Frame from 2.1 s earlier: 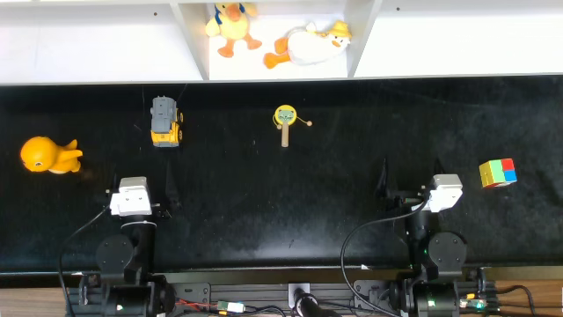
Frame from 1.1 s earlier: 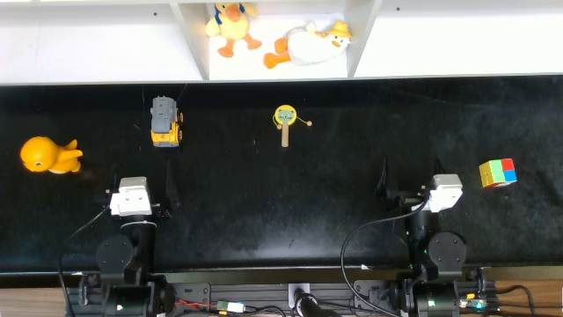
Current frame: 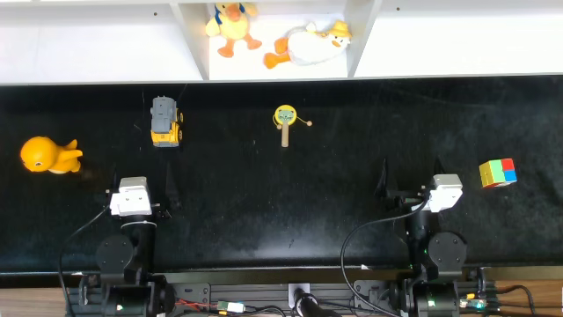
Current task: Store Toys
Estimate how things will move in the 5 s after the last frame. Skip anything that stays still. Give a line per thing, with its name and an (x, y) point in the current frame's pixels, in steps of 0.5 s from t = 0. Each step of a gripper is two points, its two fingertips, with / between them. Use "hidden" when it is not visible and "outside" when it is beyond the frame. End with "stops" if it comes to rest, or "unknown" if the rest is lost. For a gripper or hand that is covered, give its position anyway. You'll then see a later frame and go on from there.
robot's left gripper: (119, 165)/(168, 163) (126, 164)/(174, 165) (123, 167)/(173, 169) (98, 175)/(151, 173) (96, 165)/(146, 162) (89, 162)/(134, 161) (79, 173)/(123, 175) (51, 177)/(97, 175) (20, 193)/(67, 186) (5, 182)/(55, 182) (15, 166)/(62, 170)

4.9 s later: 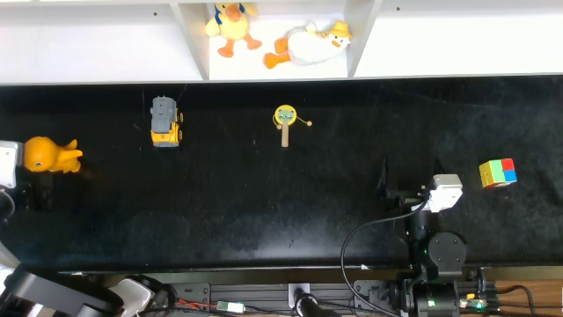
orange rubber duck toy: (50, 156) (50, 156) (50, 156) (50, 156) (50, 156) (51, 153) (40, 125) (31, 87) (22, 49) (33, 48) (31, 52)
robot's left gripper: (13, 168)/(60, 172) (9, 161)/(57, 166) (14, 162)/(59, 165) (20, 155)/(65, 160) (19, 159)/(63, 162) (37, 161)/(42, 161) (23, 135)/(27, 135) (7, 80)/(10, 81) (6, 62)/(9, 62) (20, 59)/(24, 59) (16, 62)/(20, 61)

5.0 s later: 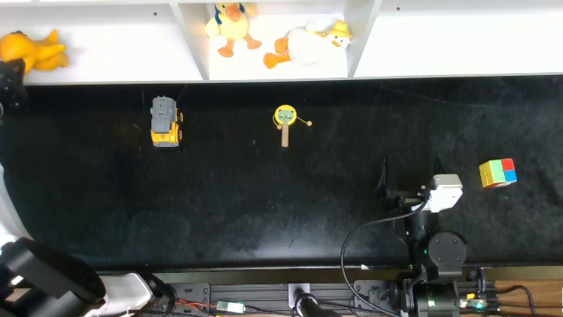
orange rubber duck toy: (31, 52) (28, 45) (45, 45) (48, 47) (53, 43) (60, 39) (61, 37) (58, 35) stops
robot's left gripper: (16, 62)/(20, 61) (12, 53)/(16, 53) (33, 54)/(36, 54) (36, 57)/(40, 57) (43, 51)/(48, 51) (51, 43)/(57, 43) (38, 42)/(69, 42) (31, 41)/(77, 42) (32, 64)/(78, 61) (33, 98)/(86, 95) (100, 136)/(146, 139)

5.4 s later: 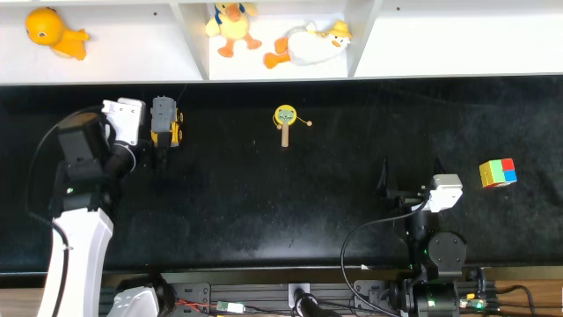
grey and yellow toy truck: (165, 122) (165, 122) (165, 122) (165, 122) (165, 122) (164, 121) (161, 120) (153, 114) (145, 100) (145, 85) (144, 67)
robot's left gripper: (126, 128)/(170, 135) (140, 125)/(181, 131) (144, 125)/(183, 129) (144, 122)/(183, 126) (143, 119)/(181, 123) (151, 121)/(173, 122) (152, 119)/(171, 121) (143, 118)/(162, 119) (132, 99)/(153, 101) (131, 83)/(152, 84) (133, 65)/(153, 68)

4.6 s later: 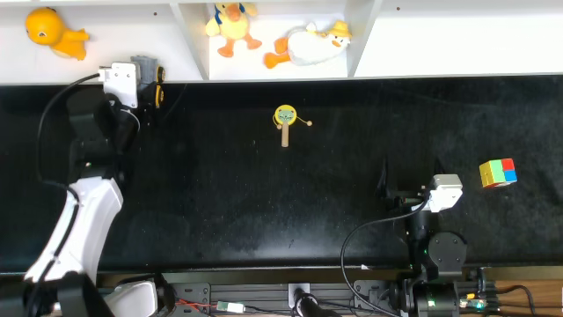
grey and yellow toy truck: (145, 83) (143, 63) (144, 56) (144, 49) (144, 48) stops
robot's left gripper: (134, 82)/(154, 84) (132, 62)/(152, 64) (133, 54)/(153, 56) (134, 49)/(154, 51) (134, 48)/(154, 50) (133, 45)/(156, 48) (124, 47)/(168, 52) (111, 76)/(159, 80) (108, 115)/(160, 120) (116, 142)/(169, 145) (119, 166)/(167, 165)

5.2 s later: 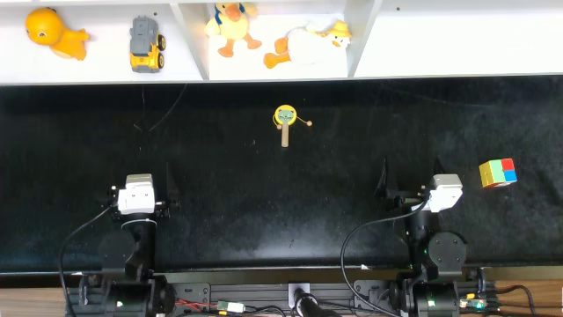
robot's right gripper: (389, 158)/(437, 158) (389, 158)/(437, 158) (389, 158)/(437, 158) (389, 158)/(437, 158) (389, 158)/(437, 158) (397, 156)/(447, 158) (384, 151)/(433, 150) (343, 134)/(396, 134) (311, 126)/(358, 131) (287, 147)/(329, 151) (274, 144)/(316, 147)

